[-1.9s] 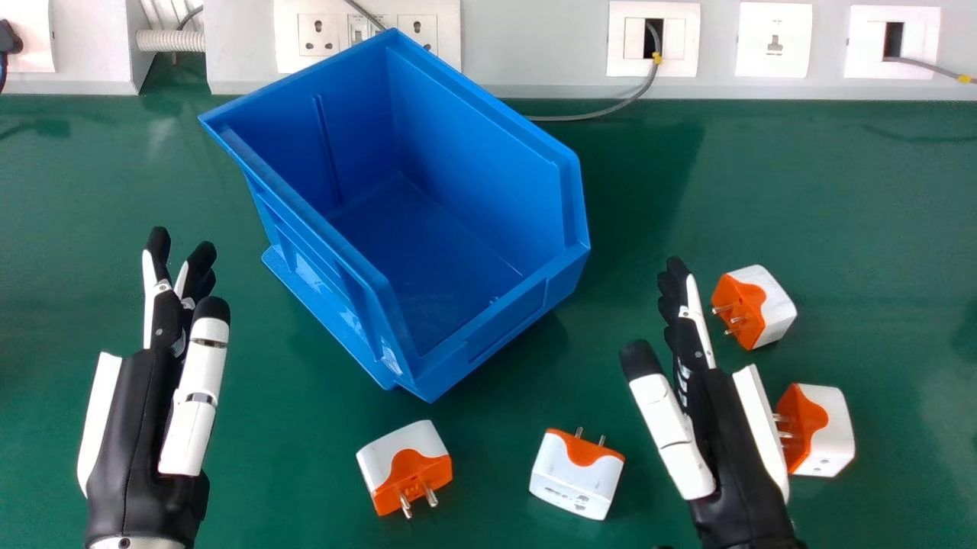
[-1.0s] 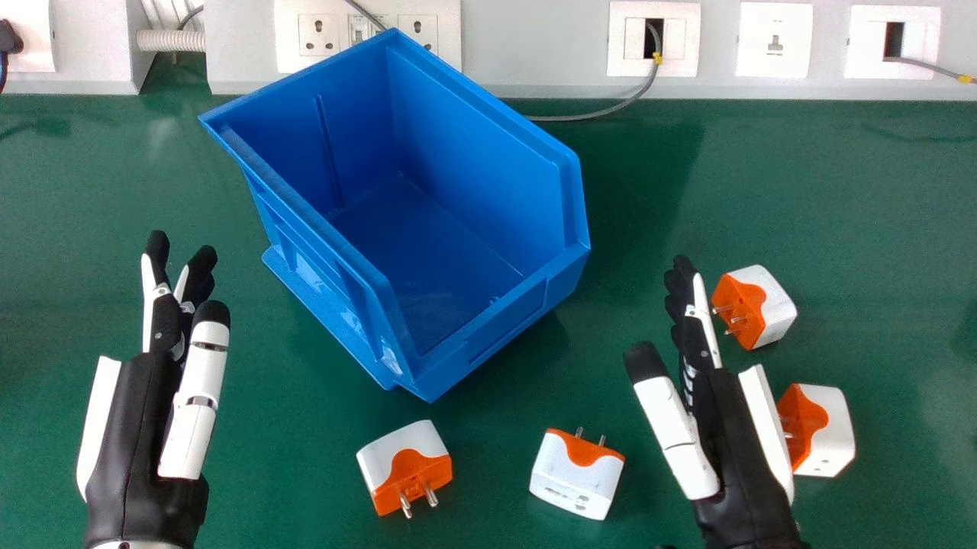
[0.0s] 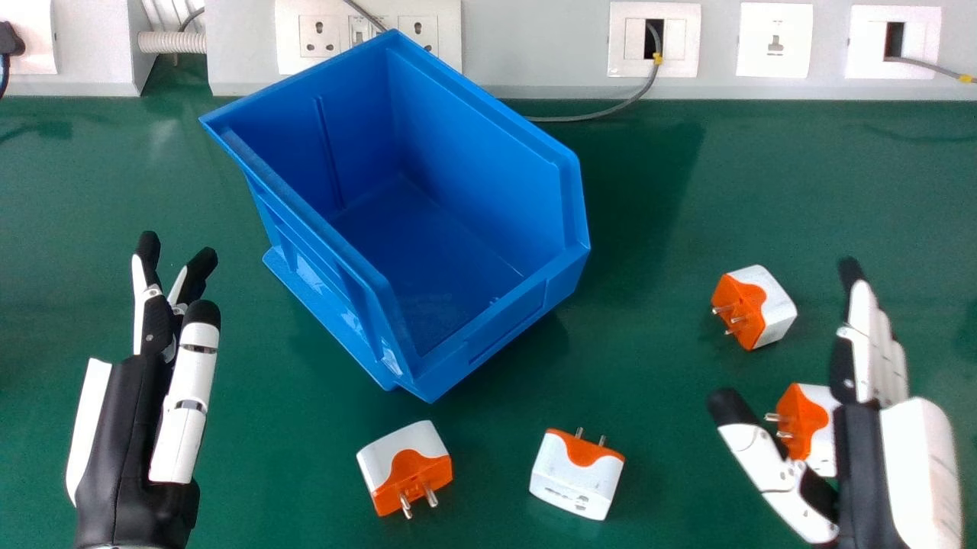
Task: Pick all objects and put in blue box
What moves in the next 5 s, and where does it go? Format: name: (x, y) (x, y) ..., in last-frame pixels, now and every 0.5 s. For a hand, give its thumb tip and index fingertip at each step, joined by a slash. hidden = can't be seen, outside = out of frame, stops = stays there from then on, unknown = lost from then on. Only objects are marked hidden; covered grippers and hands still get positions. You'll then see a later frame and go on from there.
right robot hand: (719, 396)/(847, 264) (727, 419)/(875, 310) (734, 442)/(903, 357) (737, 453)/(901, 370) (739, 461)/(892, 376) (741, 459)/(879, 378) (744, 455)/(865, 381) (736, 447)/(849, 372) (740, 449)/(834, 370) (744, 452)/(819, 367) (748, 454)/(804, 364)

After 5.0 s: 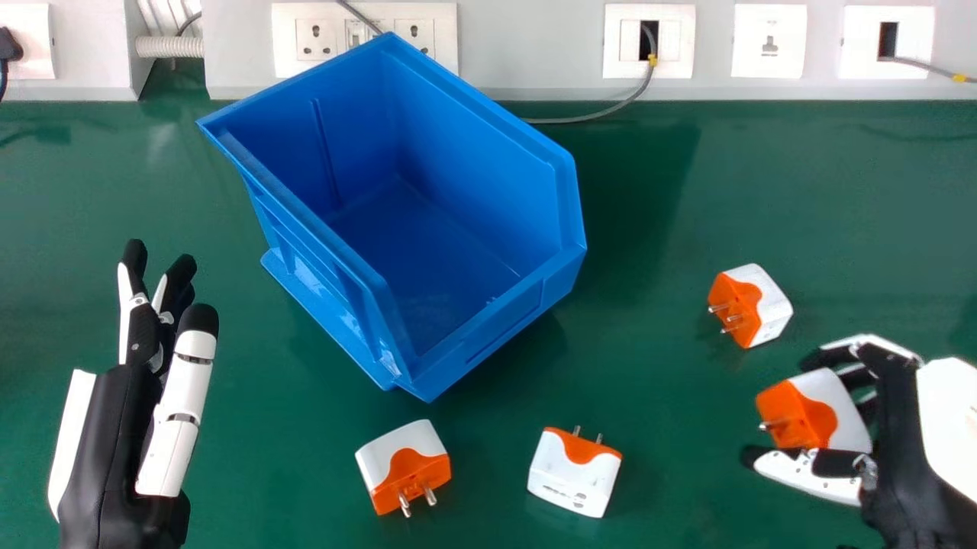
white and orange plug adapter: (812, 416) (692, 326) (572, 236) (448, 166) (401, 198) (402, 205) (459, 246) (443, 265) stops
right robot hand: (748, 454)/(804, 364) (639, 378)/(675, 274) (530, 301)/(546, 183) (428, 236)/(419, 121) (398, 262)/(379, 159) (402, 262)/(380, 165) (398, 253)/(350, 79) (395, 232)/(347, 27) (525, 360)/(548, 140) (621, 352)/(699, 173) (718, 345)/(850, 206)

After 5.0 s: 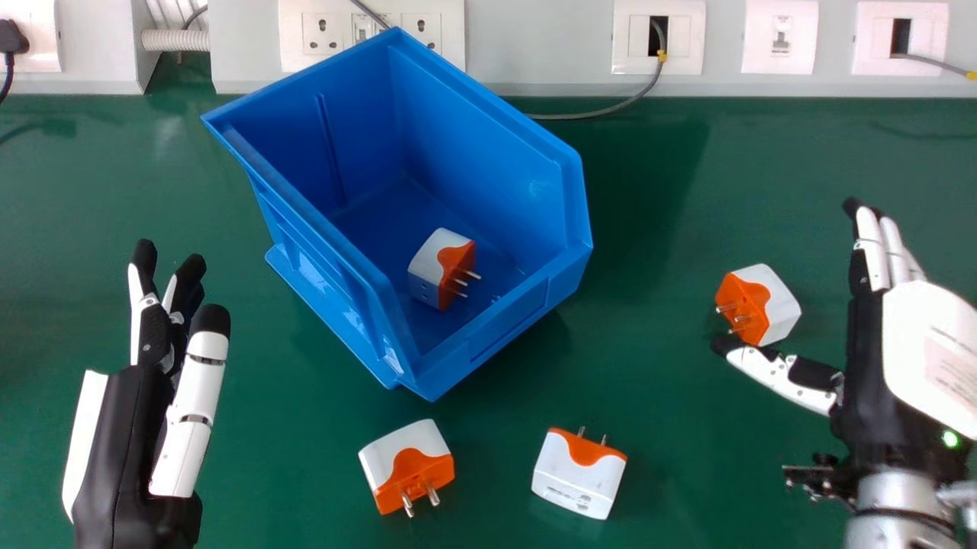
white and orange plug adapter: (759, 303) (759, 303) (759, 302) (759, 300) (759, 298) (753, 300) (745, 302) (737, 294) (711, 278) (608, 265) (489, 202)
right robot hand: (718, 345)/(850, 206) (697, 354)/(809, 247) (693, 353)/(794, 263) (700, 344)/(797, 262) (707, 334)/(799, 261) (707, 335)/(782, 261) (706, 339)/(759, 261) (699, 334)/(744, 254) (670, 325)/(714, 239) (561, 326)/(604, 213) (450, 269)/(474, 151)

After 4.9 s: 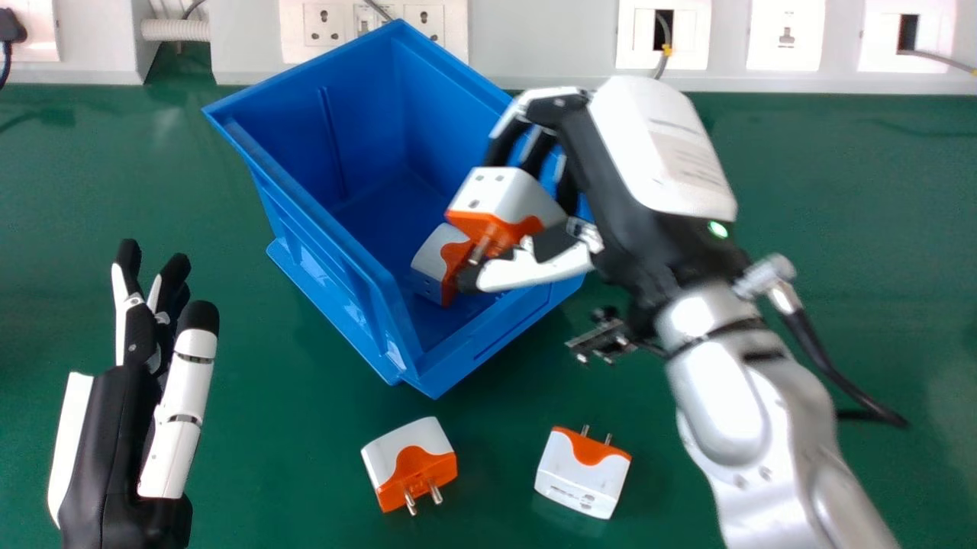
white and orange plug adapter: (505, 210) (423, 166) (418, 224) (412, 239) (409, 286) (408, 302) stops
right robot hand: (463, 279)/(492, 159) (401, 230)/(405, 122) (412, 284)/(401, 183) (403, 287)/(391, 183) (390, 260)/(384, 84) (437, 259)/(464, 33) (520, 335)/(586, 106) (581, 481)/(640, 292) (574, 547)/(604, 382) (542, 542)/(579, 390) (544, 528)/(563, 397)

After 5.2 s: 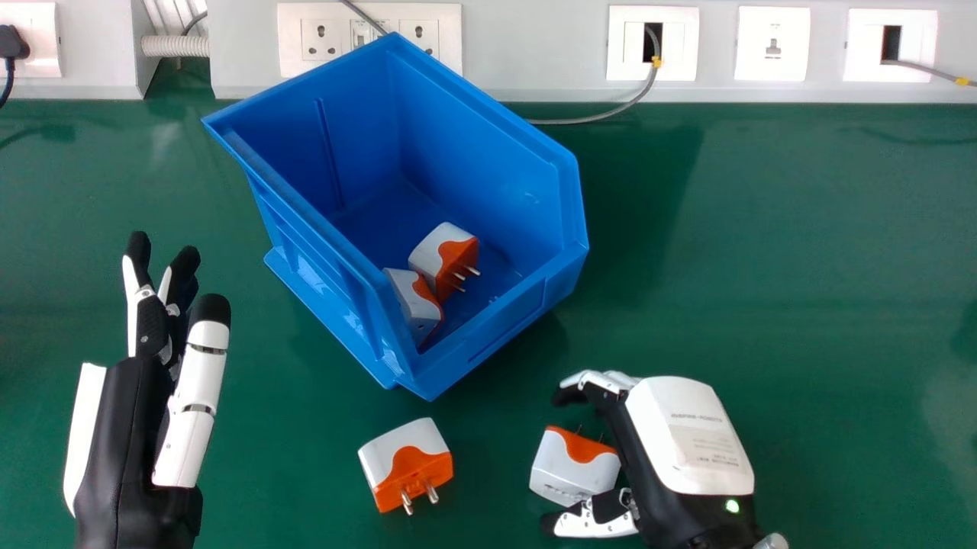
white and orange plug adapter: (577, 473) (582, 476) (589, 467) (550, 355) (510, 244) (441, 178) (411, 200) (398, 226) (372, 228) (354, 230) (338, 231)
right robot hand: (545, 523)/(557, 400) (544, 520)/(557, 427) (551, 508)/(566, 419) (510, 403)/(526, 305) (468, 298)/(485, 191) (410, 232)/(416, 126) (388, 249)/(387, 153) (393, 261)/(390, 141) (395, 243)/(388, 76) (426, 322)/(410, 165) (465, 425)/(437, 294)

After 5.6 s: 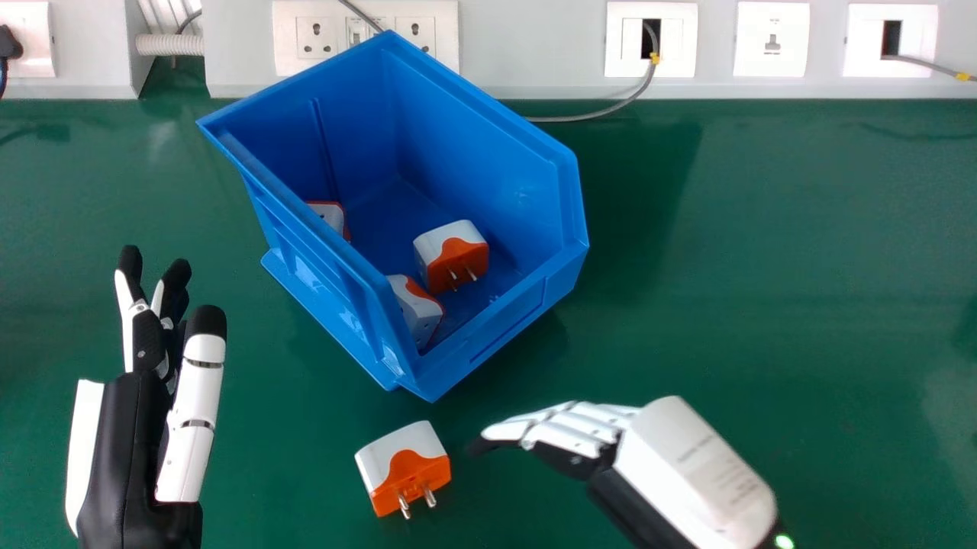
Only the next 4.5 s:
white and orange plug adapter: (319, 232) (319, 232) (319, 232) (319, 232) (319, 232) (319, 232) (318, 231) (313, 226) (314, 215) (314, 210)
blue plastic bin: (406, 215) (406, 215) (406, 215) (406, 215) (406, 215) (406, 215) (405, 214) (402, 210) (405, 199) (405, 194)
left robot hand: (209, 311)/(130, 250) (206, 311)/(128, 252) (198, 316)/(124, 256) (200, 311)/(124, 250) (199, 307)/(124, 247) (198, 308)/(124, 247) (197, 311)/(121, 250) (199, 307)/(118, 246) (204, 302)/(123, 240) (209, 291)/(127, 229)
right robot hand: (511, 547)/(470, 448) (443, 547)/(354, 461) (412, 547)/(278, 476) (420, 547)/(276, 523) (426, 540)/(285, 484) (424, 524)/(278, 457) (437, 517)/(291, 448) (430, 514)/(313, 446) (430, 532)/(356, 466) (430, 547)/(362, 483)

